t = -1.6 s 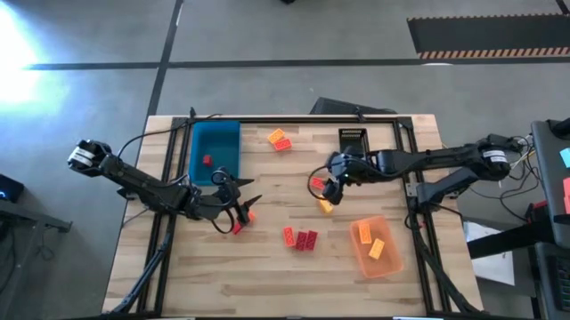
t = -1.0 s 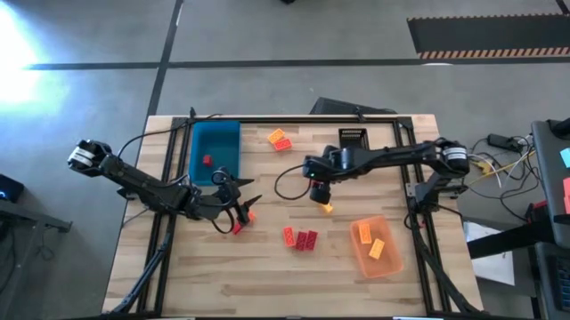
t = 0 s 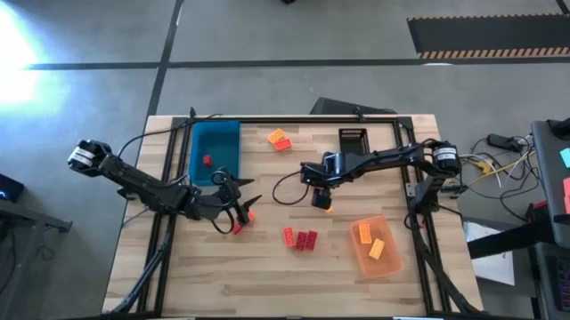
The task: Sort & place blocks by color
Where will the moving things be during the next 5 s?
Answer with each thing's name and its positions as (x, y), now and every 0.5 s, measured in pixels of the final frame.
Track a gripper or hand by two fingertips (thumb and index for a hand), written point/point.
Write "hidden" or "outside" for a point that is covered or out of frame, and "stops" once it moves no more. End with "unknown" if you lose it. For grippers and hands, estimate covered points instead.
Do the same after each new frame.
robot's left gripper: (255, 181)/(262, 195) (255, 181)/(262, 195) (255, 181)/(262, 195) (256, 182)/(263, 196) (264, 183)/(270, 198) (276, 182)/(282, 197) (282, 182)/(287, 195) (283, 184)/(286, 192) (282, 182)/(285, 190) (283, 185)/(286, 192) (283, 184)/(287, 194)
robot's right gripper: (318, 189)/(321, 177) (315, 188)/(319, 175) (316, 187)/(317, 181) (300, 177)/(302, 171) (278, 185)/(278, 178) (278, 192)/(277, 185) (278, 194)/(277, 187) (278, 196)/(276, 183) (279, 197)/(277, 181) (279, 196)/(278, 183) (281, 194)/(280, 188)

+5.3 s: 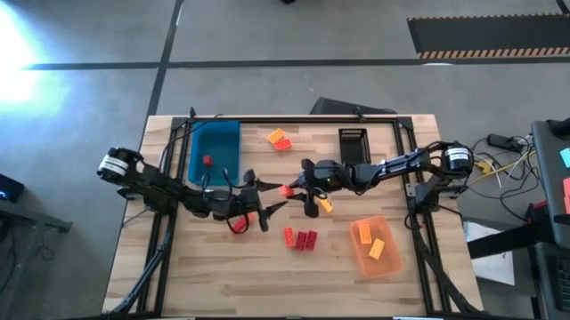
orange block: (286, 191) (294, 184) (303, 180) (312, 180) hidden hidden hidden (349, 152) (349, 152) hidden hidden
robot's left gripper: (283, 186)/(288, 201) (271, 185)/(276, 201) (266, 180)/(272, 195) (266, 180)/(272, 195) (263, 172)/(270, 188) (262, 171)/(269, 186) (263, 182)/(269, 197) (244, 210)/(250, 222) (235, 229)/(242, 241) (237, 222)/(245, 235) (237, 225)/(243, 234)
robot's right gripper: (286, 194)/(286, 188) (298, 188)/(299, 182) (305, 183)/(306, 177) (321, 185)/(321, 179) (340, 151)/(344, 146) (351, 138)/(358, 134) (343, 134)/(352, 129) (323, 134)/(332, 127) (316, 140)/(324, 132) (315, 143)/(323, 135) (314, 146)/(322, 138)

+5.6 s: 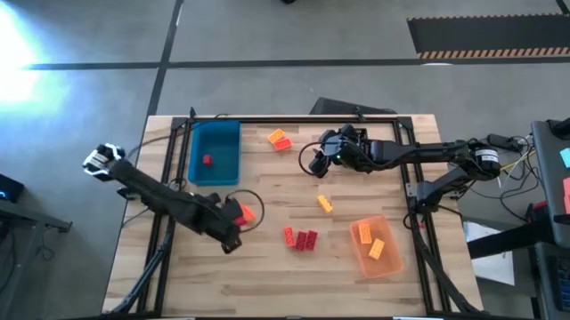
red block: (238, 221) (229, 195) hidden hidden hidden hidden (213, 142) stops
hand on the right: outside outside outside outside outside outside outside (313, 316)/(319, 309) (313, 311)/(319, 304) (312, 306)/(319, 298) (309, 304)/(315, 296)
robot's left gripper: (234, 224)/(236, 228) (225, 179)/(228, 182) (217, 142)/(220, 145) (216, 145)/(218, 148) (213, 143)/(219, 150) (236, 154)/(242, 162) (256, 174)/(261, 184) stops
robot's right gripper: (314, 148)/(321, 140) (316, 152)/(324, 144) (316, 152)/(323, 143) (316, 152)/(323, 144) (315, 151)/(322, 143) (312, 153)/(319, 145) (303, 159)/(307, 150) (284, 149)/(285, 139) (287, 145)/(288, 135) stops

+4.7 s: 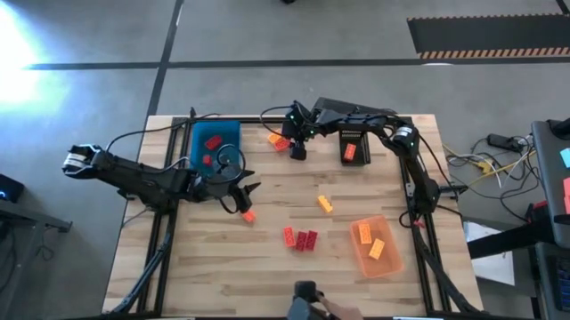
hand on the right: (312, 305)/(320, 297) (307, 303)/(313, 296) (309, 312)/(314, 306) (314, 318)/(322, 316) outside outside outside outside outside outside outside
robot's left gripper: (255, 173)/(260, 182) (256, 173)/(260, 182) (256, 173)/(260, 183) (256, 174)/(261, 183) (264, 181)/(269, 189) (264, 181)/(269, 189) (264, 181)/(269, 190) (265, 170)/(271, 178) (266, 153)/(272, 161) (261, 133)/(268, 140) (270, 142)/(273, 150)
robot's right gripper: (289, 144)/(290, 135) (285, 147)/(285, 137) (284, 147)/(284, 143) (286, 153)/(286, 153) (277, 171)/(277, 171) (268, 175)/(268, 175) (274, 173)/(274, 173) (288, 170)/(288, 170) (301, 172)/(301, 172) (305, 175)/(305, 175) (305, 175)/(305, 175)

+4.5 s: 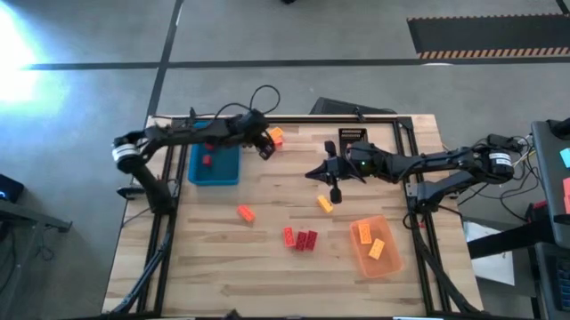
orange block: (274, 143) (274, 143) (274, 143) (274, 143) (275, 142) (284, 149) (291, 163) (292, 184) (293, 204) (295, 201) (299, 194)
robot's left gripper: (261, 133)/(268, 140) (270, 142)/(273, 150) (274, 141)/(276, 150) (272, 139)/(275, 147) (272, 143)/(275, 151) (275, 147)/(277, 150) (291, 163)/(292, 167) (294, 199)/(295, 205) (291, 202)/(292, 207) (292, 198)/(293, 203) (298, 190)/(299, 195)
robot's right gripper: (305, 175)/(305, 175) (305, 175)/(305, 175) (306, 175)/(306, 175) (306, 176)/(306, 176) (306, 176)/(306, 176) (306, 177)/(306, 177) (308, 183)/(308, 183) (308, 199)/(308, 199) (310, 204)/(309, 200) (309, 205)/(305, 189) (298, 204)/(296, 188)

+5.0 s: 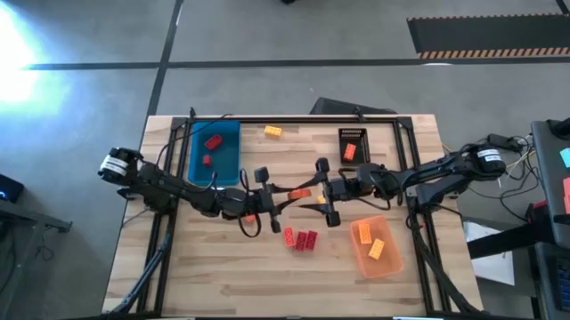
orange block: (299, 194) (299, 195) (300, 196) (301, 194) hidden hidden (351, 141) stops
robot's left gripper: (298, 190)/(299, 195) (298, 191)/(299, 196) (297, 190)/(299, 197) (289, 183)/(293, 198) (275, 175)/(281, 190) (274, 175)/(281, 189) (272, 173)/(279, 187) (250, 154)/(259, 168) (233, 148)/(243, 162) stops
robot's right gripper: (298, 204)/(296, 188) (295, 199)/(294, 194) (295, 199)/(294, 194) (295, 189)/(295, 184) (344, 133)/(348, 131) (347, 129)/(355, 126) (334, 127)/(341, 125) (296, 119)/(300, 116) (279, 131)/(281, 121) (274, 131)/(277, 121) (276, 135)/(278, 127)

